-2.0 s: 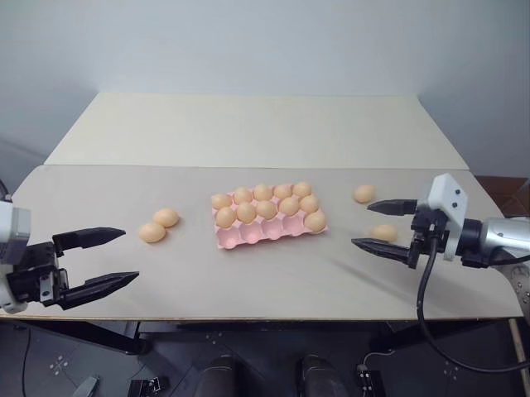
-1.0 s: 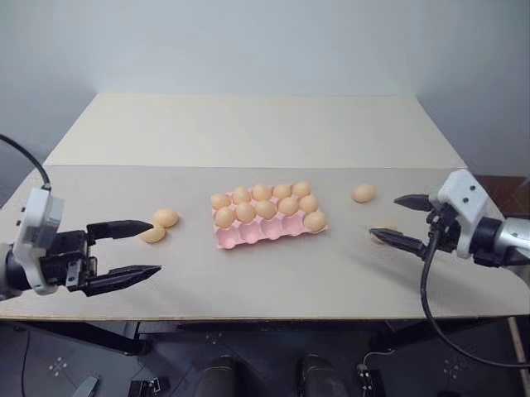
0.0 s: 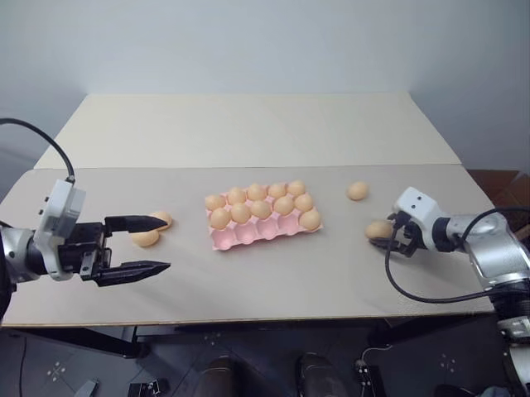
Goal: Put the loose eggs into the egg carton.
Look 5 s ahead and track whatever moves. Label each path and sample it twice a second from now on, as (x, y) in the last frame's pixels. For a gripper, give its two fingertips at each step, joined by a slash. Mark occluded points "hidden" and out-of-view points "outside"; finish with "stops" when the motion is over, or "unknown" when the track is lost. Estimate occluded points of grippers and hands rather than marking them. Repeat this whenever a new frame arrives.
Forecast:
brown egg: (379, 231) (357, 217) (290, 207) (291, 218) (291, 221) (286, 220) stops
brown egg: (358, 191) (358, 191) (361, 192) (360, 191) (360, 192) (354, 190) (354, 188) (351, 184) (317, 200) (284, 217) (265, 227)
left gripper: (168, 223)/(171, 265) (162, 225)/(167, 265) (154, 220)/(161, 260) (154, 220)/(161, 260) (150, 222)/(158, 261) (147, 207)/(157, 246) (145, 200)/(157, 239) (144, 194)/(157, 233) (140, 197)/(152, 235) (135, 199)/(148, 238) (128, 212)/(141, 247)
right gripper: (388, 218)/(369, 241) (364, 208)/(347, 225) (297, 196)/(281, 215) (314, 199)/(296, 222) (372, 208)/(351, 238) (385, 206)/(363, 235) (366, 191)/(351, 213) (351, 177)/(340, 193) (323, 188)/(309, 204) (296, 200)/(278, 214) (313, 193)/(293, 222)

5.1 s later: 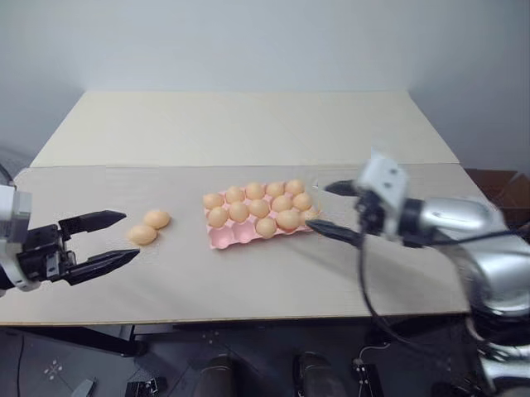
brown egg: (142, 235) (139, 236) (141, 234) (139, 235) (160, 230) (221, 222) (220, 234) stops
brown egg: (157, 219) (153, 221) (154, 220) (157, 219) (158, 218) hidden hidden (158, 218) (161, 214) (160, 208) (170, 203)
left gripper: (127, 215)/(140, 250) (126, 224)/(144, 252) (139, 224)/(162, 241) (137, 226)/(159, 238) (159, 219)/(181, 235) (227, 202)/(243, 223) (192, 202)/(210, 229) (108, 211)/(133, 240) (116, 209)/(143, 234) (141, 200)/(163, 218) (174, 193)/(192, 207)
right gripper: (324, 189)/(305, 222) (368, 211)/(352, 245) (368, 204)/(351, 240) (377, 198)/(357, 234) (382, 201)/(360, 236) (382, 201)/(358, 235) (380, 200)/(356, 235) (370, 200)/(349, 234) (368, 199)/(348, 234) (376, 198)/(354, 233) (383, 198)/(359, 232)

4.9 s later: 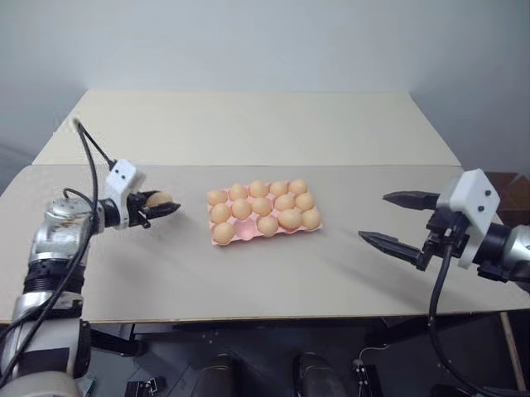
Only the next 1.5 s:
brown egg: (159, 202) (242, 208) (243, 227) (246, 227)
left gripper: (162, 192)/(181, 205) (252, 197)/(262, 216) (244, 190)/(257, 218) (137, 223)/(153, 258)
right gripper: (383, 198)/(359, 232) (384, 198)/(359, 232) (388, 196)/(359, 230) (369, 208)/(349, 241)

